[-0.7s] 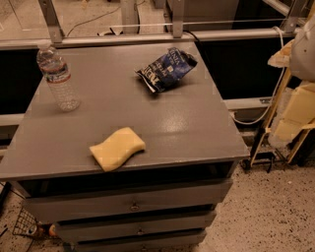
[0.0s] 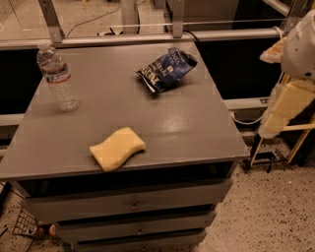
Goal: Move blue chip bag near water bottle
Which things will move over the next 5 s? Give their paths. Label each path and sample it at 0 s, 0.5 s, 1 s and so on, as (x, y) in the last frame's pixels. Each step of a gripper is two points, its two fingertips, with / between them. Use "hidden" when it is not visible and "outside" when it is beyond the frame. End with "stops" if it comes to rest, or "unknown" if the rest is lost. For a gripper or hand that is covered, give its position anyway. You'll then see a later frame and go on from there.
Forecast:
blue chip bag: (167, 70) (167, 70) (167, 70) (167, 70) (167, 70) (167, 70) (167, 70) (166, 70) (165, 64) (162, 53) (161, 49)
robot gripper with yellow fingers: (260, 58)/(262, 135) (246, 51)/(245, 123) (232, 45)/(229, 111) (215, 39)/(211, 100) (195, 35)/(195, 92) (177, 33)/(181, 88) (165, 35)/(174, 89) (161, 52)/(166, 80) (158, 53)/(161, 68) (156, 44)/(158, 53) (154, 39)/(156, 47)

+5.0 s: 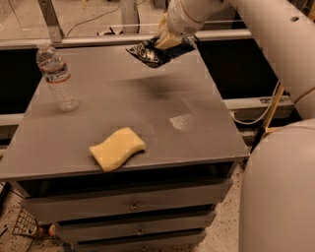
blue chip bag: (161, 49) (146, 48) (137, 54) (129, 63) (118, 67) (107, 70) (103, 78) (102, 86) (100, 92) (99, 92) (99, 94)
robot gripper with yellow fingers: (154, 39)/(156, 47) (139, 37)/(143, 45) (130, 43)/(135, 52) (123, 52)/(128, 61) (112, 56)/(118, 64) (100, 59)/(108, 67) (97, 67)/(105, 75) (97, 76)/(104, 84) (96, 83)/(103, 91) (95, 83)/(102, 92) (88, 76)/(108, 101)

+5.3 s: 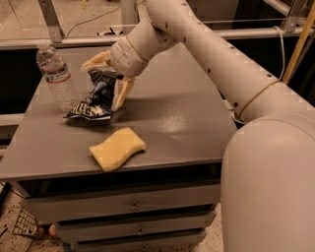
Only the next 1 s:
robot gripper with yellow fingers: (81, 69)/(114, 110) (89, 62)/(127, 108) (97, 55)/(139, 107)

